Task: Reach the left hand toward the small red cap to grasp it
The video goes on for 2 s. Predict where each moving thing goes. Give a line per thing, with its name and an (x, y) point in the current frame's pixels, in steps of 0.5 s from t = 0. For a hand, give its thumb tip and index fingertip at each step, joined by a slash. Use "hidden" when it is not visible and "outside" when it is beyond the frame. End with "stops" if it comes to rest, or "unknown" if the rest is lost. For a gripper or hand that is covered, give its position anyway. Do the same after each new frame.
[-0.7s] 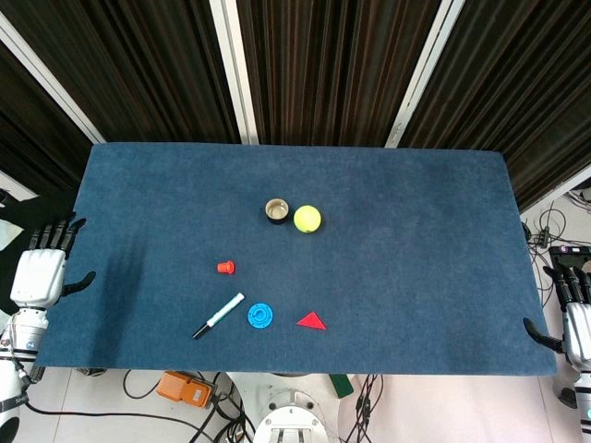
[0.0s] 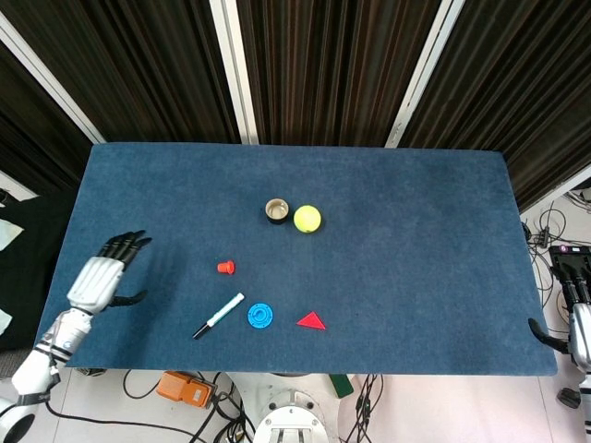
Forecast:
left hand: (146, 292)/(151, 239) (192, 286)/(203, 248) (217, 277)/(225, 255) (222, 274)/(226, 262) (221, 272)/(226, 262)
right hand: (530, 320)/(551, 268) (533, 321)/(557, 268) (536, 321)/(563, 270) (538, 322)/(567, 273) (538, 322)/(568, 273)

